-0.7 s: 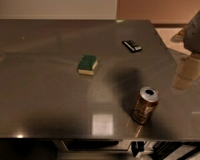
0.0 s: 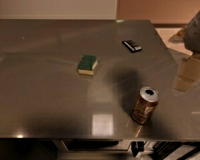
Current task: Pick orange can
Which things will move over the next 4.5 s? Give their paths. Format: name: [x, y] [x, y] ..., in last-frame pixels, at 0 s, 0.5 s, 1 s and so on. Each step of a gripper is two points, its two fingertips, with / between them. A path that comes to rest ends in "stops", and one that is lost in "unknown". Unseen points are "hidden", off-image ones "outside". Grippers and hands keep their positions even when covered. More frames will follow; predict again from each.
orange soda can: [145, 105] [145, 105] [145, 105] [145, 105] [145, 105] [144, 103] [144, 97] [144, 89] [145, 76] [146, 66]
robot gripper: [169, 41]/[175, 93] [164, 47]/[181, 104] [155, 57]/[177, 115] [146, 67]/[169, 122] [141, 76]/[159, 123] [141, 83]/[152, 113] [142, 79]/[149, 104] [142, 69]/[150, 95] [144, 55]/[151, 82] [146, 45]/[152, 72]

